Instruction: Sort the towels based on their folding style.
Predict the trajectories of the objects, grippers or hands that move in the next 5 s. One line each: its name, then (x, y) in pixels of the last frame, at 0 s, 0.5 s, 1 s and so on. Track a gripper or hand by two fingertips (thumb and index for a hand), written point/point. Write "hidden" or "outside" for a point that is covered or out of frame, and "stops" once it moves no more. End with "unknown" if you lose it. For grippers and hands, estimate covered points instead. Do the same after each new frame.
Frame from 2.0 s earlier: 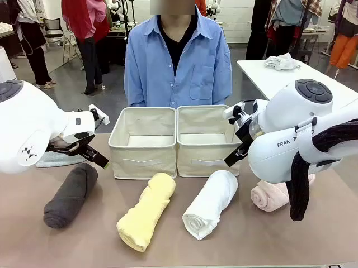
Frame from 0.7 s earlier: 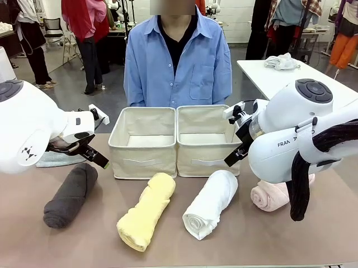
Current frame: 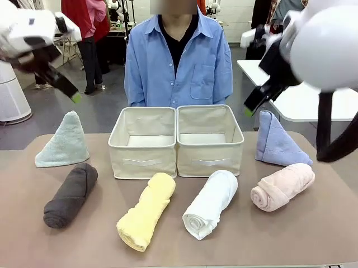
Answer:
white rolled towel: (211, 204) (211, 204) (211, 204) (211, 204) (211, 204) (211, 204) (211, 204) (211, 204) (211, 204) (208, 178) (203, 122)
hand on the right: outside outside outside outside outside outside outside outside (202, 187)/(227, 210) (201, 164)/(215, 192) (204, 108)/(202, 129)
robot's left gripper: (77, 99)/(58, 83) (72, 83)/(52, 66) (72, 85)/(55, 70) (35, 90)/(35, 83) outside outside outside outside outside (24, 86)/(19, 73) (50, 108)/(49, 93)
robot's right gripper: (270, 97)/(247, 112) (274, 79)/(250, 95) (275, 85)/(253, 98) (327, 81)/(330, 76) outside outside outside stops

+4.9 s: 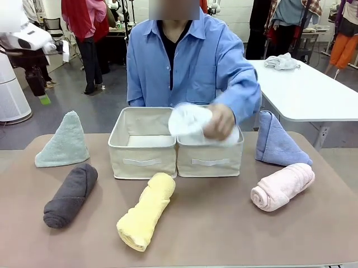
white rolled towel: (202, 125) (204, 117) (205, 129) stops
green triangular folded towel: (65, 145) (65, 145) (65, 145) (65, 145) (65, 145) (65, 145) (56, 139) (40, 128) (28, 121) (29, 122) hidden
hand on the left: outside outside outside outside outside outside outside outside (149, 93)/(144, 97) (122, 117)/(103, 130) (94, 177)/(66, 186)
hand on the right: (205, 109)/(205, 133) (201, 107)/(195, 122) (195, 126)/(192, 137) (188, 126)/(194, 141) (184, 101)/(187, 112) outside outside outside outside outside outside
robot's left gripper: (46, 104)/(44, 89) (51, 108)/(49, 93) (60, 119)/(64, 105) (66, 128)/(74, 114) (74, 130)/(76, 127) (74, 126)/(75, 126) (72, 126)/(73, 124) (45, 105)/(46, 102) (38, 92)/(38, 89) (34, 94)/(34, 91) outside

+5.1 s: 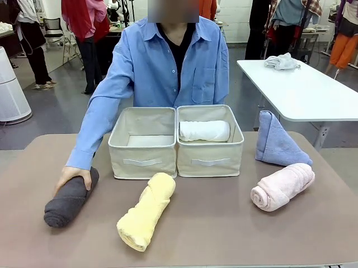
dark gray rolled towel: (72, 196) (78, 149) (193, 93) (199, 117) (206, 140) stops
green triangular folded towel: hidden hidden (1, 134) (29, 127) (58, 119) (65, 117) (89, 113) (104, 116) (89, 123) (26, 122) (3, 123)
hand on the left: (88, 189)/(58, 197) (95, 146)/(63, 150) (185, 88)/(193, 97) (196, 111)/(203, 120) (206, 134)/(214, 143) (212, 128)/(219, 139) (173, 69)/(176, 74) (160, 72)/(164, 75) (165, 111)/(158, 116) (160, 175)/(131, 183) (160, 209)/(122, 215)
robot's left gripper: outside outside outside (56, 92)/(56, 88) (66, 92)/(66, 89) (73, 91)/(73, 87) (99, 87)/(100, 83) (116, 92)/(116, 89) (107, 97)/(108, 94) outside outside

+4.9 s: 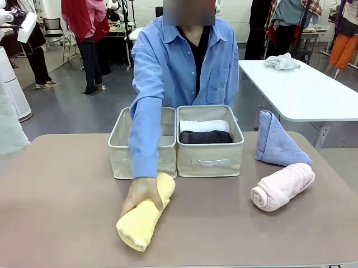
yellow rolled towel: (146, 212) (143, 208) (138, 187) (148, 119) (169, 81) (180, 77) (196, 90) (209, 124) (207, 142) (208, 147) (208, 147)
green triangular folded towel: (3, 123) (3, 123) (4, 123) (5, 122) (8, 116) (33, 110) (47, 107) (62, 102) (108, 96) (141, 107) (145, 127)
hand on the left: (161, 210)/(123, 216) (157, 206)/(121, 211) (153, 181)/(119, 183) (161, 107)/(134, 116) (159, 83)/(176, 100) (170, 74)/(183, 92) (189, 83)/(199, 98) (209, 116)/(216, 126) (215, 136)/(217, 145) (225, 139)/(217, 148) (230, 142)/(217, 149)
hand on the right: outside outside outside outside (202, 94)/(204, 97) (205, 94)/(208, 97) (208, 94)/(211, 97) outside (216, 104)/(219, 106) stops
robot's left gripper: outside outside outside outside (2, 90)/(4, 86) (41, 80)/(43, 76) (59, 81)/(60, 77) (59, 80)/(61, 77) (122, 68)/(125, 65) (155, 92)/(158, 89) (153, 107)/(155, 104)

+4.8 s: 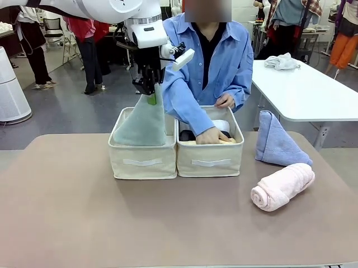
green triangular folded towel: (143, 124) (147, 132) (150, 141) (150, 146) stops
hand on the left: (231, 141)/(218, 149) (228, 142)/(214, 149) (226, 142)/(211, 149) (225, 141)/(211, 148) (223, 139)/(215, 146) (193, 85)/(189, 90) (181, 75)/(177, 80) (174, 79)/(172, 84) (168, 84)/(167, 88) outside outside
robot's left gripper: (154, 104)/(157, 101) (157, 113)/(159, 110) (162, 126)/(165, 123) (159, 138)/(161, 135) (158, 139)/(162, 133) (155, 139)/(164, 127) (124, 104)/(136, 90) (62, 116)/(76, 101) (62, 122)/(76, 107) (59, 112)/(72, 98) outside/(15, 82)

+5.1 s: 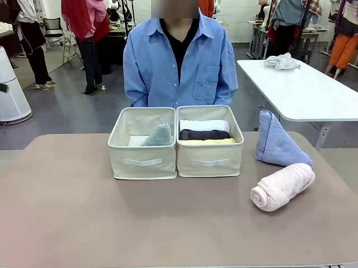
pink rolled towel: (282, 187) (282, 187) (282, 187) (282, 187) (284, 182) (282, 159) (225, 75) (207, 84) (203, 99) (202, 111) (202, 114)
hand on the right: outside (197, 76)/(198, 80) (221, 96)/(229, 97) (266, 150)/(288, 166) (271, 158)/(292, 177) (270, 143)/(294, 162) (233, 63)/(227, 79) (214, 77)/(206, 87) (206, 92)/(200, 102) (194, 101)/(193, 112) (176, 102)/(182, 112)
robot's left gripper: outside/(9, 88) outside outside/(1, 97) stops
robot's right gripper: outside outside (314, 91)/(315, 99) outside outside outside outside outside (355, 87)/outside (308, 104)/(313, 126) (310, 100)/(315, 122)

